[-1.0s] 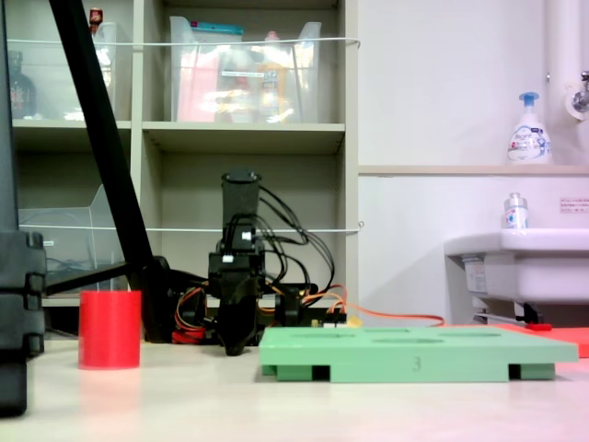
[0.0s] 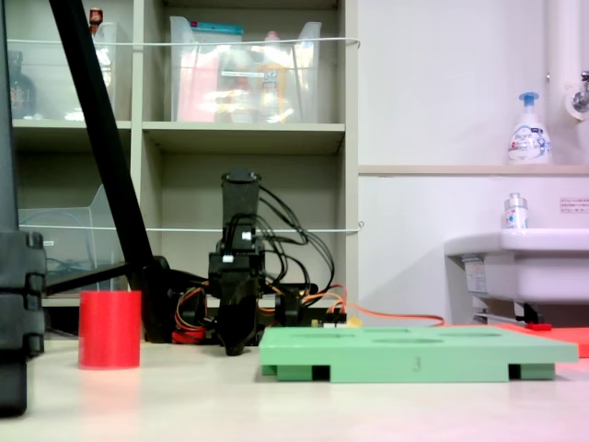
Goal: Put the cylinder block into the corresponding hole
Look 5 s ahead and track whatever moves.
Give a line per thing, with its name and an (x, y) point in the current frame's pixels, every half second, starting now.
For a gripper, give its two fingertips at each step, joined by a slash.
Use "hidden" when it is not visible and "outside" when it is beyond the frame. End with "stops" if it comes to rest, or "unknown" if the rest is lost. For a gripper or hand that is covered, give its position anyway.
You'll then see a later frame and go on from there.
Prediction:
red cylinder block: (109, 330) (109, 330) (109, 330) (109, 330) (109, 330) (105, 330) (110, 302) (176, 264) (300, 274) (424, 283) (465, 297)
black robot gripper: (237, 354)/(231, 354) (174, 269)/(172, 267) (160, 264)/(139, 262) (156, 279)/(113, 277) (140, 297)/(78, 299) (115, 312)/(59, 317) (124, 286)/(78, 289) (189, 247)/(148, 252) (301, 258)/(300, 261) (414, 269)/(453, 271) (453, 282)/(498, 284)

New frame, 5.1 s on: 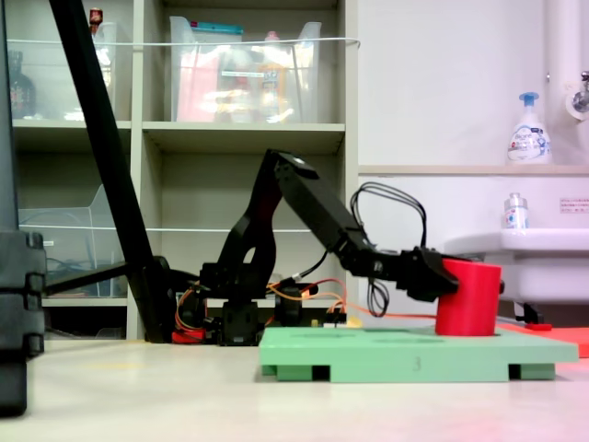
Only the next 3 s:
red cylinder block: (468, 299) (472, 323) (470, 329) stops
black robot gripper: (457, 285)/(502, 287) (461, 310)/(503, 308) (402, 280)/(465, 270) (364, 203)/(366, 200) (239, 320)/(233, 320) (236, 339)/(231, 339) (235, 354)/(229, 354)

